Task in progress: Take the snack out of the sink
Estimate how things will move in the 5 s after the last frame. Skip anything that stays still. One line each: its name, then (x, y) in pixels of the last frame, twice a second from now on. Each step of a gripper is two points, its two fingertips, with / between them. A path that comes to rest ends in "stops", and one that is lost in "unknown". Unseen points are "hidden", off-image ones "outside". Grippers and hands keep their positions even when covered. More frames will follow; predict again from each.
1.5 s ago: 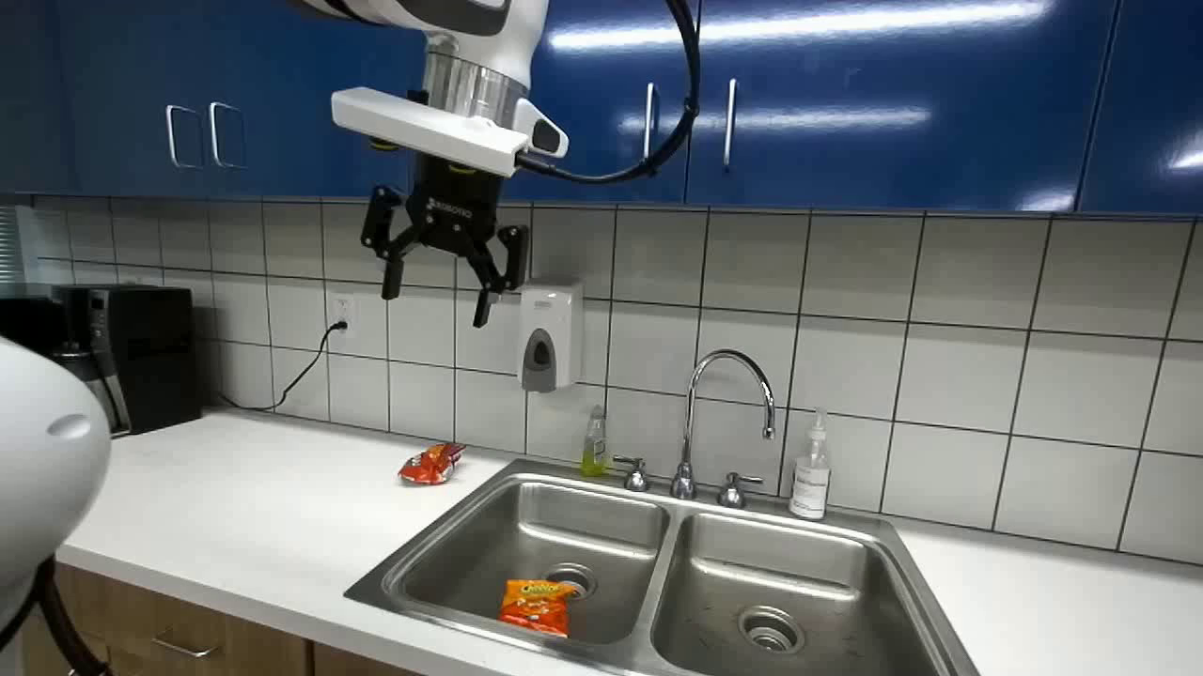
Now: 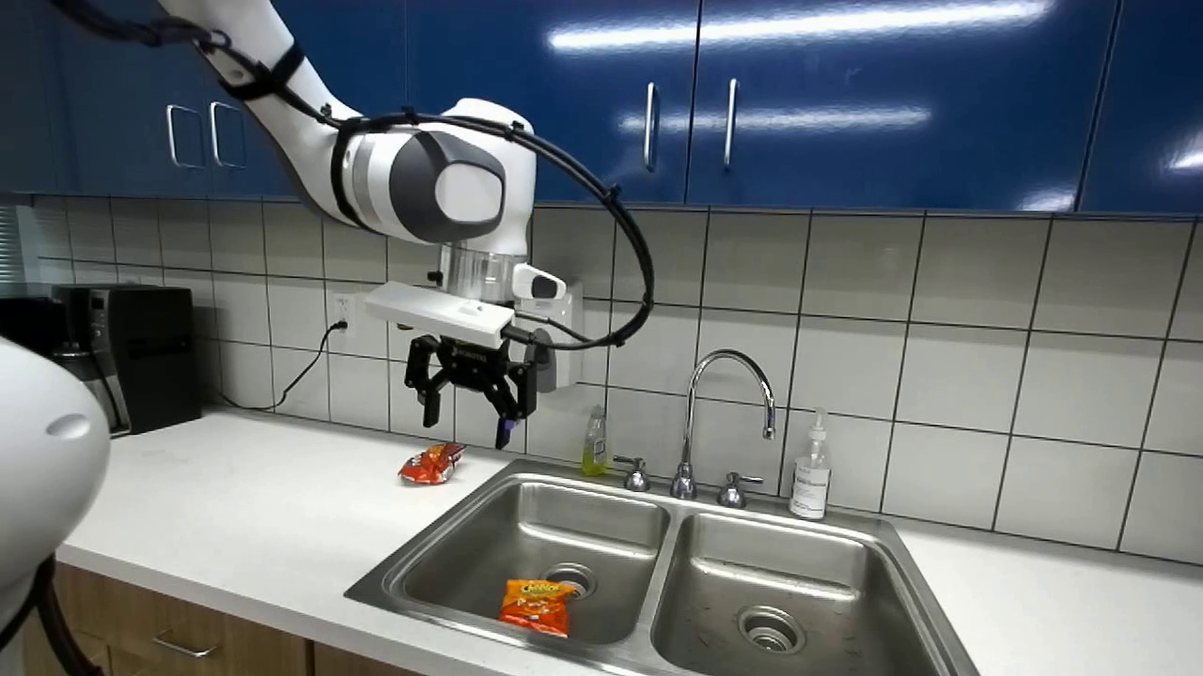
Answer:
gripper: (502, 444)/(434, 427) (516, 502)/(457, 480) (534, 535)/(482, 516) (558, 548)/(511, 529) (572, 576)/(527, 559) (566, 598)/(522, 581) (558, 605)/(515, 588) (557, 605)/(517, 588) (562, 607)/(522, 590) (554, 607)/(531, 598) (549, 592)/(543, 590)

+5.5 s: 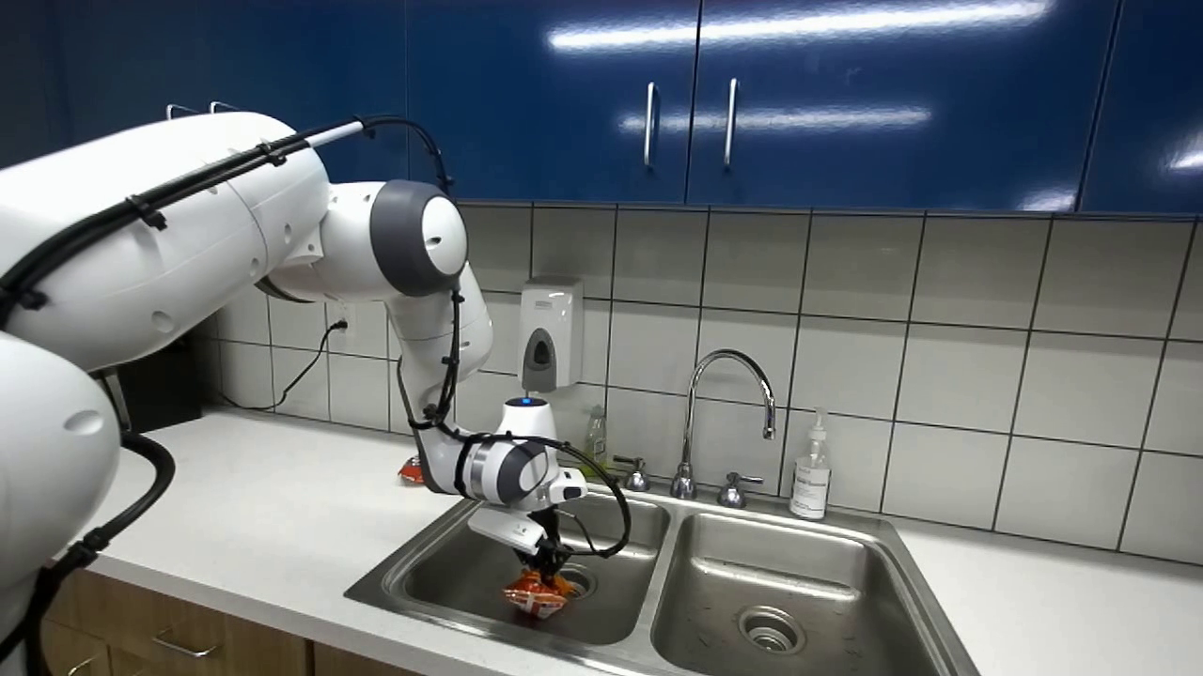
orange snack bag: (538, 593) (532, 578) (537, 542) (522, 513) (484, 499) (425, 498) (362, 499) (320, 517) (314, 522) (324, 524) (330, 528)
gripper: (546, 589)/(542, 587) (541, 575)/(536, 573) (546, 539)/(542, 537) (532, 509)/(527, 507) (496, 492)/(491, 491) (433, 492)/(427, 491) (371, 493)/(364, 493) (330, 511)/(323, 510) (322, 518)/(316, 518) (333, 518)/(327, 517) (341, 521)/(334, 521)

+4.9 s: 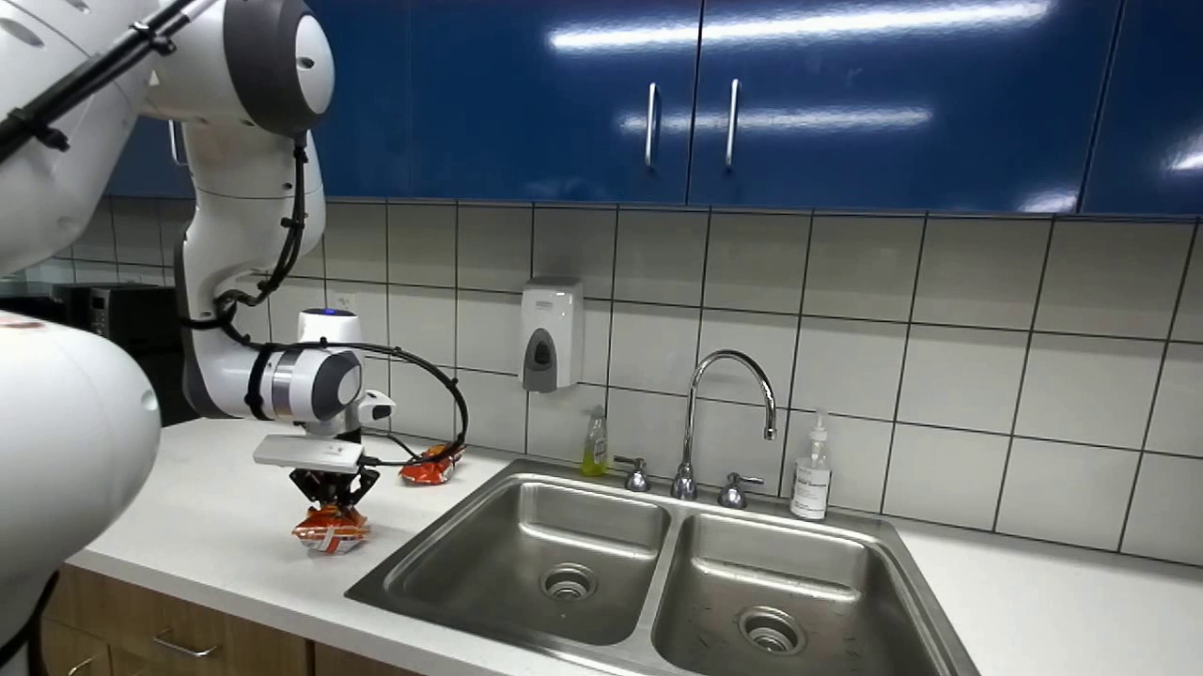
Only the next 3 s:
gripper: (340, 521)/(334, 521) (358, 519)/(325, 518) (370, 505)/(316, 503) (374, 486)/(320, 482) (387, 474)/(334, 466) (407, 472)/(353, 462) (416, 479)/(359, 467)

